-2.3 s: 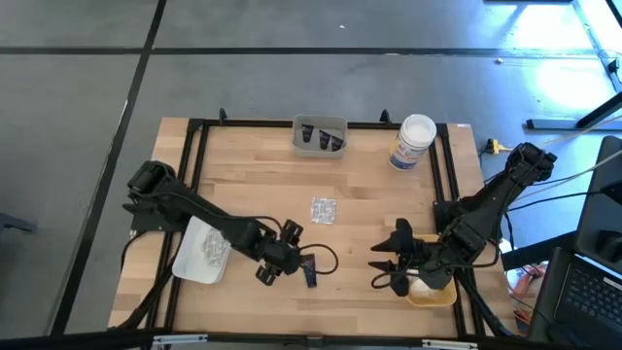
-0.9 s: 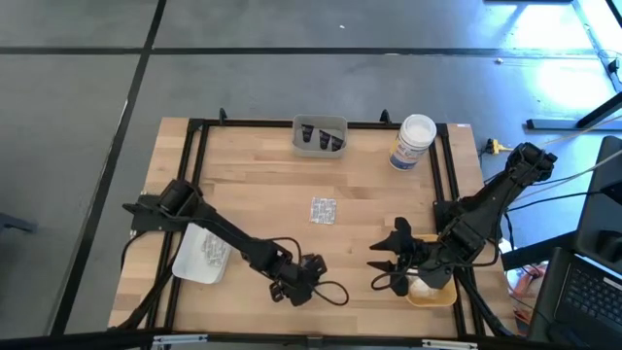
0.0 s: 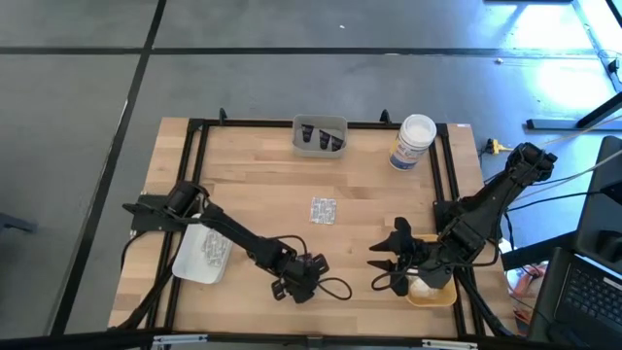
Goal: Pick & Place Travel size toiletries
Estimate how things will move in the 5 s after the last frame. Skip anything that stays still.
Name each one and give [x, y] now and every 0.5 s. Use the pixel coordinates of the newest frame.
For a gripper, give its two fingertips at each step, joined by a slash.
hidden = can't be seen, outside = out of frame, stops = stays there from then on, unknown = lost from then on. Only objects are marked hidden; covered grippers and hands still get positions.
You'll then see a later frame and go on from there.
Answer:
robot's left gripper: [317, 282]/[308, 287] [316, 283]/[309, 288] [318, 292]/[310, 298] [315, 291]/[306, 299] [312, 295]/[303, 304] [303, 293]/[294, 305] [303, 291]/[296, 303] [304, 292]/[297, 303] [308, 285]/[301, 296] stops
robot's right gripper: [368, 262]/[370, 249] [368, 262]/[370, 250] [368, 261]/[370, 250] [368, 262]/[369, 250] [355, 256]/[356, 243] [349, 259]/[347, 243] [342, 268]/[337, 250] [333, 268]/[327, 250] [321, 270]/[315, 253] [319, 268]/[315, 256] [318, 265]/[316, 260]

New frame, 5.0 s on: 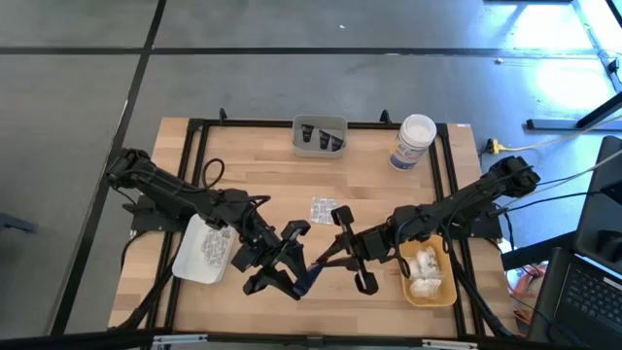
dark purple toiletry tube: [308, 278] [300, 266] [307, 229] [327, 184] [339, 180] [338, 197] [332, 226] [326, 240] [322, 237] [318, 234] [314, 231]
robot's left gripper: [307, 288]/[299, 299] [316, 277]/[306, 292] [303, 216]/[299, 237] [284, 199]/[283, 219] [289, 198]/[289, 216] [297, 203]/[295, 220] [304, 217]/[301, 231] [310, 231]/[308, 240] [313, 236]/[308, 243] [310, 234]/[306, 241] [302, 243]/[297, 248]
robot's right gripper: [318, 265]/[316, 260] [315, 259]/[315, 259] [323, 233]/[323, 233] [341, 191]/[341, 191] [355, 181]/[355, 181] [352, 195]/[352, 195] [346, 228]/[346, 228] [339, 242]/[339, 242] [336, 236]/[336, 236] [331, 227]/[331, 227] [328, 231]/[328, 231]

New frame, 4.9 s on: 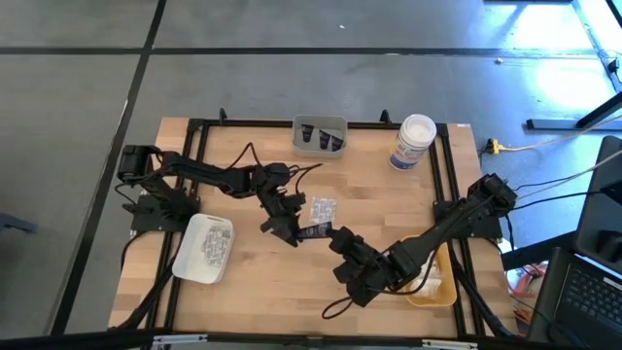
dark purple toiletry tube: [315, 231] [312, 231] [312, 231] [311, 232] [311, 233] [320, 230] [330, 212] [333, 202] stops
robot's left gripper: [302, 243]/[297, 247] [303, 237]/[299, 241] [303, 238]/[298, 242] [302, 239]/[299, 241] [302, 239]/[298, 242] [317, 231]/[312, 239] [328, 207]/[327, 217] [331, 197]/[332, 207] stops
robot's right gripper: [329, 230]/[329, 230] [327, 233]/[327, 233] [324, 230]/[324, 230] [324, 230]/[324, 230] [329, 242]/[328, 237] [342, 262]/[345, 245] [347, 235]/[352, 222] [345, 221]/[350, 207] [343, 211]/[347, 199] [342, 205]/[345, 197] [343, 202]/[343, 201]

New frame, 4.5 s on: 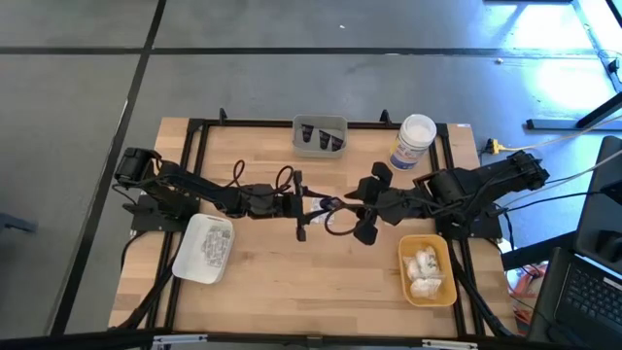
dark purple toiletry tube: [333, 202] [333, 202] [333, 202] [334, 185] [337, 161] [343, 123] hidden hidden hidden hidden hidden
robot's left gripper: [332, 198]/[333, 208] [332, 197]/[333, 208] [332, 197]/[333, 208] [319, 179]/[322, 199] [290, 166]/[296, 185] [278, 158]/[285, 176] stops
robot's right gripper: [342, 205]/[345, 197] [343, 202]/[343, 201] [343, 201]/[343, 201] [343, 196]/[343, 196] [344, 159]/[344, 159] [352, 121]/[352, 121] [348, 97]/[348, 97] [345, 98]/[345, 98] [340, 106]/[340, 106] [338, 117]/[338, 117] [335, 122]/[335, 122]

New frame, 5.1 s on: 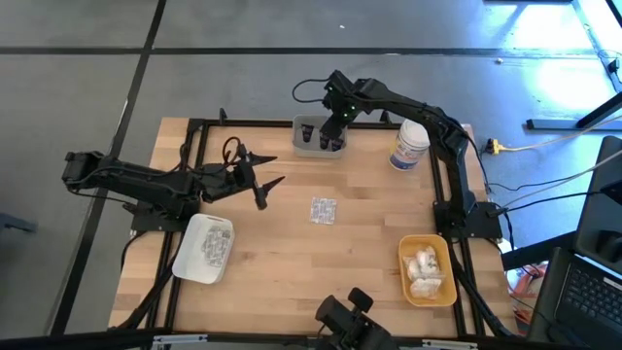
robot's right gripper: [335, 123]/[335, 123] [334, 123]/[334, 123] [335, 122]/[335, 122] [334, 128]/[334, 128] [333, 128]/[334, 127] [332, 131]/[336, 126] [328, 123]/[332, 119] [327, 118]/[331, 112] [329, 128]/[332, 123] [329, 151]/[331, 147] [330, 178]/[330, 178]

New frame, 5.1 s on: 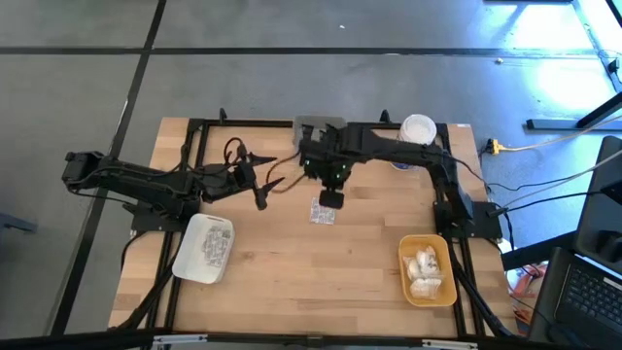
robot's right gripper: [329, 184]/[329, 184] [331, 203]/[331, 203] [340, 232]/[340, 231] [346, 238]/[346, 238] [360, 207]/[361, 206] [354, 203]/[354, 203] [352, 190]/[353, 189] [340, 203]/[345, 197] [337, 206]/[344, 198] [329, 207]/[335, 200] [331, 212]/[336, 206]

